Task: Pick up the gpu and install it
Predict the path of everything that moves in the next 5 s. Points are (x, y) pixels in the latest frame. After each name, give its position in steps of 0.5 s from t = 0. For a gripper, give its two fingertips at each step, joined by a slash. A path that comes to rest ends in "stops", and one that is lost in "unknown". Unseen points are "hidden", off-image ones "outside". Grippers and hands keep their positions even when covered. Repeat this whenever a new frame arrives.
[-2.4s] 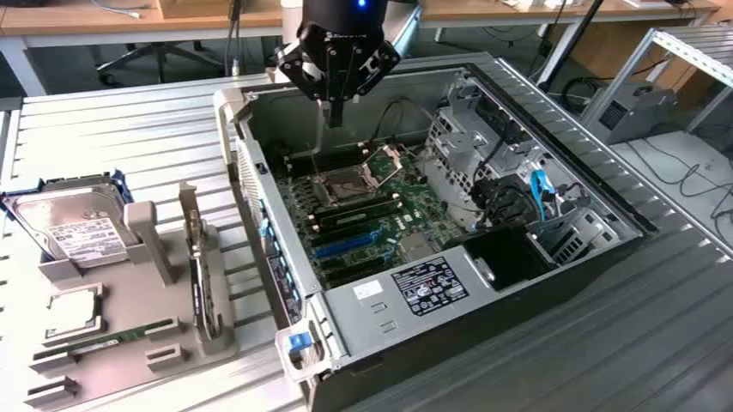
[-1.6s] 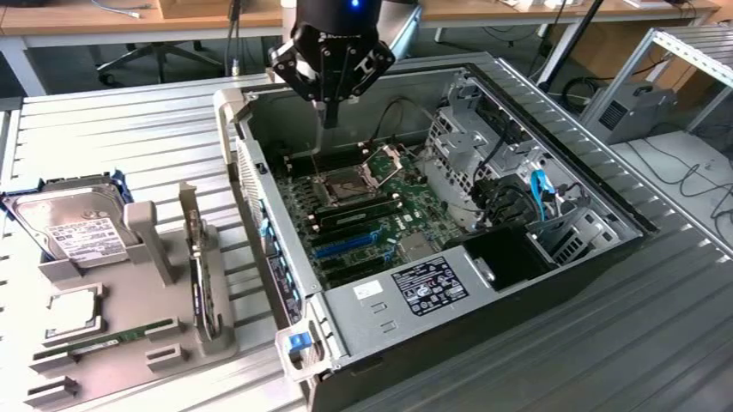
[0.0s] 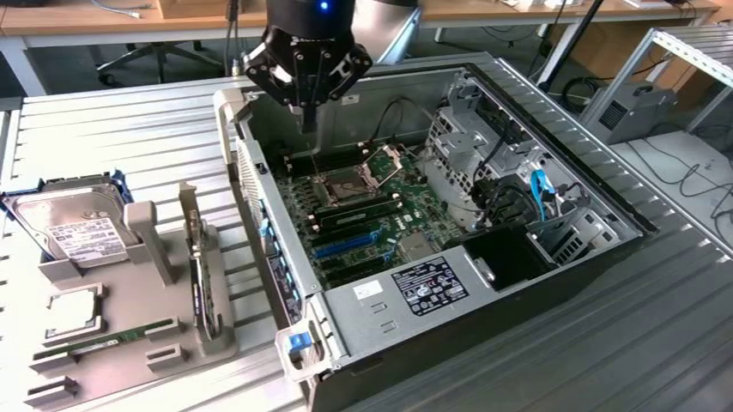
gripper: (308, 127)/(308, 127) (302, 128)/(301, 128) (297, 129)/(297, 130) (292, 131)/(292, 131) (287, 132)/(286, 132) (281, 133)/(281, 134) (276, 135)/(275, 135) (274, 136)/(273, 136) (270, 137)/(269, 137) (267, 137)/(266, 137) (264, 138)/(263, 138)

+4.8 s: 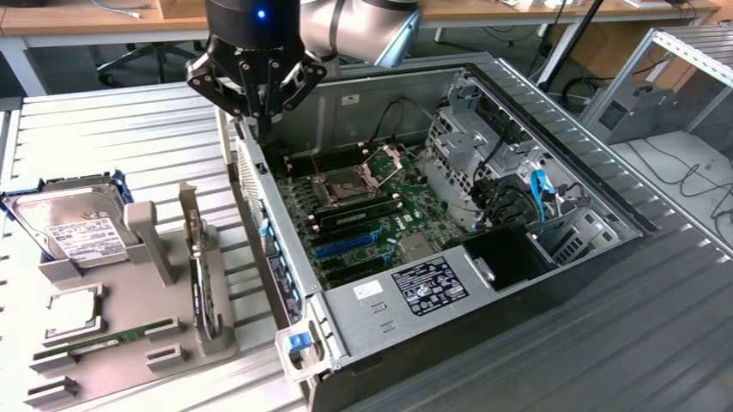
gripper: (265, 138)/(265, 138) (262, 139)/(262, 139) (260, 139)/(259, 139) (257, 140)/(257, 140) (255, 141)/(254, 141) (253, 141)/(252, 141) (251, 142)/(250, 142) (249, 143)/(248, 143) stops

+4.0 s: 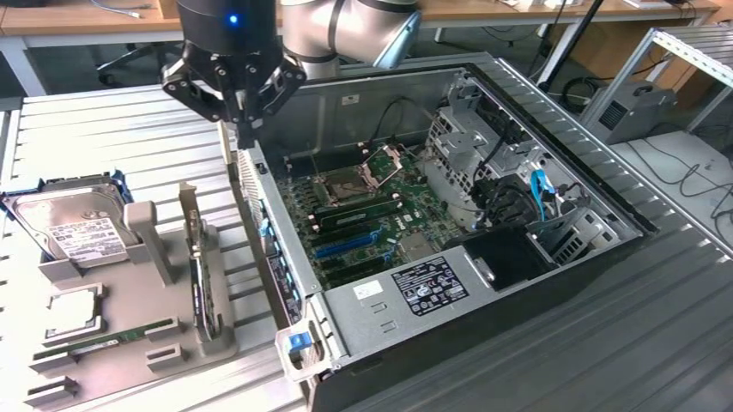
gripper: (247, 143)/(247, 143) (246, 144)/(245, 144) (244, 144)/(243, 144) (242, 145)/(242, 145) (241, 145)/(240, 145) (240, 146)/(239, 146) (239, 146)/(238, 146) (237, 147)/(237, 147) (236, 148)/(236, 148) stops

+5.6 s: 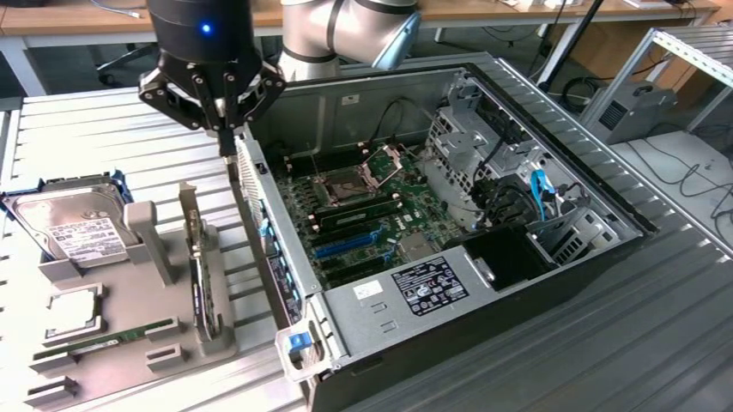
gripper: (230, 150)/(229, 150) (227, 151)/(226, 151) (223, 152)/(222, 152) (219, 153)/(219, 154) (215, 155)/(214, 155) (211, 156)/(211, 156) (210, 156)/(209, 156) (210, 156)/(209, 156) (210, 156)/(209, 157) (210, 159)/(210, 159) (211, 162)/(211, 162)

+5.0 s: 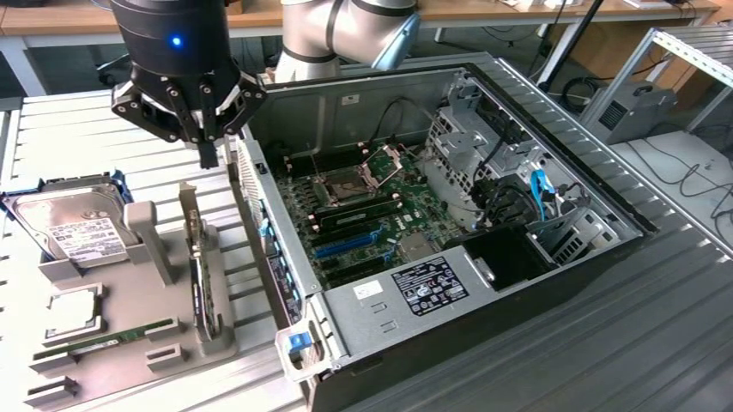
gripper: (211, 162)/(211, 162) (212, 166)/(212, 166) (214, 169)/(213, 169) (215, 174)/(214, 174) (216, 179)/(216, 179) (218, 183)/(217, 183) (219, 187)/(218, 188) (220, 192)/(220, 192) (222, 196)/(221, 196) (223, 201)/(222, 201) (224, 206)/(224, 206)

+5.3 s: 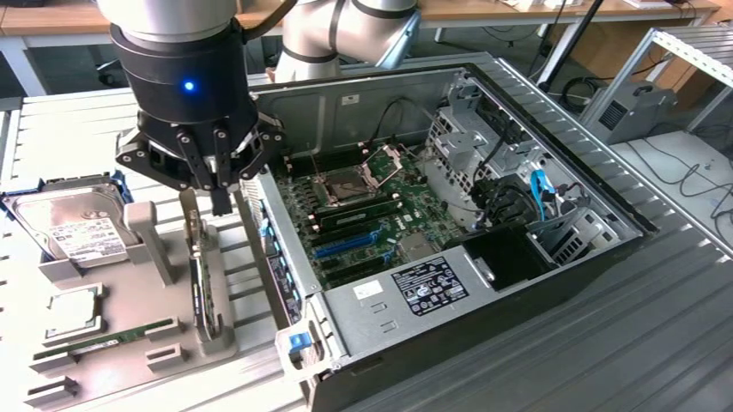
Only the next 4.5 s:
gripper: (225, 208)/(225, 208) (227, 213)/(226, 213) (228, 219)/(228, 219) (230, 223)/(229, 223) (230, 224)/(229, 224) (230, 224)/(229, 224) (230, 224)/(229, 224) (242, 222)/(217, 227) (251, 219)/(208, 228) (248, 220)/(205, 229)

